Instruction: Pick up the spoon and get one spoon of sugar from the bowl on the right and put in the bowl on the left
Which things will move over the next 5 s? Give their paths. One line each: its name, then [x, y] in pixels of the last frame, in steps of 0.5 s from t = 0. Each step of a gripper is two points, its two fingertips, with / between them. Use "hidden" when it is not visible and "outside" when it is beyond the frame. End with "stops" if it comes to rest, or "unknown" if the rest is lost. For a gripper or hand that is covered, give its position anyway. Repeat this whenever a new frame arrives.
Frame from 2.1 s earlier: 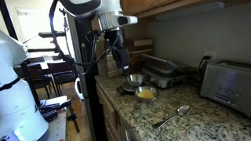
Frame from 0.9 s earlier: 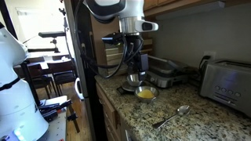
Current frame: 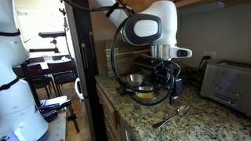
metal spoon: [173, 117] [173, 117] [173, 117] [173, 117] [173, 117] [175, 118] [173, 117] [169, 101] [160, 96] [151, 94] [144, 90]
black robot gripper: [172, 104]/[156, 95] [174, 105]/[158, 96] [176, 110]/[162, 102] [179, 116]/[167, 108] [181, 121]/[171, 114] [178, 120]/[175, 117] [175, 117]/[173, 115] [171, 102]/[170, 100] [162, 96]/[160, 95] [152, 94]/[150, 93] [145, 91]/[143, 90]

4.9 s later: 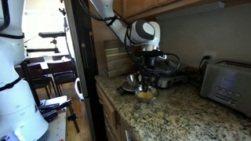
metal spoon: [146, 90] [142, 88] [142, 88] [146, 87] [149, 89] [150, 90] [151, 91] [153, 92] [153, 93] [150, 95] [148, 96]
black robot gripper: [146, 91]/[144, 91] [143, 89]/[141, 89] [144, 89]/[142, 89] [148, 87]/[146, 87] [151, 89]/[149, 89] [152, 90]/[150, 90] [153, 92]/[151, 92] [154, 94]/[152, 94] [153, 95]/[151, 95] [151, 96]/[149, 96] [150, 97]/[147, 97]

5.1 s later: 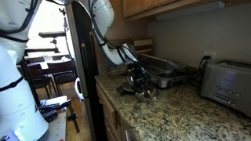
black robot gripper: [150, 97]/[147, 98] [152, 96]/[147, 97] [152, 90]/[143, 90] [152, 84]/[139, 83] [155, 79]/[137, 79] [158, 84]/[139, 86] [159, 88]/[141, 91] [158, 92]/[141, 94] [159, 93]/[143, 96] [158, 94]/[145, 97] [156, 95]/[148, 97]

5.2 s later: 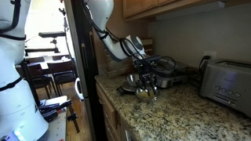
black robot gripper: [155, 95]/[149, 97] [158, 92]/[144, 95] [158, 91]/[140, 93] [155, 93]/[139, 94] [152, 96]/[141, 96] [152, 98]/[144, 98] [150, 98]/[146, 98] [150, 98]/[148, 98] [150, 98]/[148, 98] stops

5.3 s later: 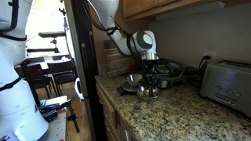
metal spoon: [150, 96] [151, 92] [151, 88] [149, 82] [145, 78] [142, 74] [144, 74] [144, 74] [144, 73] [144, 71] [143, 70]
black robot gripper: [152, 96]/[150, 96] [152, 93]/[150, 93] [152, 89]/[150, 89] [150, 83]/[148, 83] [146, 78]/[144, 78] [143, 74]/[142, 75] [145, 74]/[143, 75] [145, 74]/[143, 75] [146, 72]/[144, 74] [146, 70]/[144, 72] [145, 69]/[144, 70]

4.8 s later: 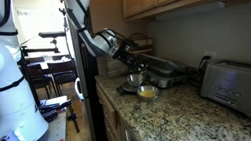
metal spoon: [144, 70] [142, 70] [141, 69] [141, 69] [144, 71] [147, 73] [152, 76] [160, 85] [168, 95] [174, 106] [173, 114]
black robot gripper: [146, 69]/[145, 70] [145, 68]/[143, 70] [143, 68]/[142, 69] [143, 67]/[142, 69] [146, 70]/[145, 70] [150, 72]/[148, 72] [155, 75]/[153, 75] [163, 85]/[161, 84] [170, 96]/[168, 94] [176, 106]/[174, 104] [175, 114]/[173, 112]

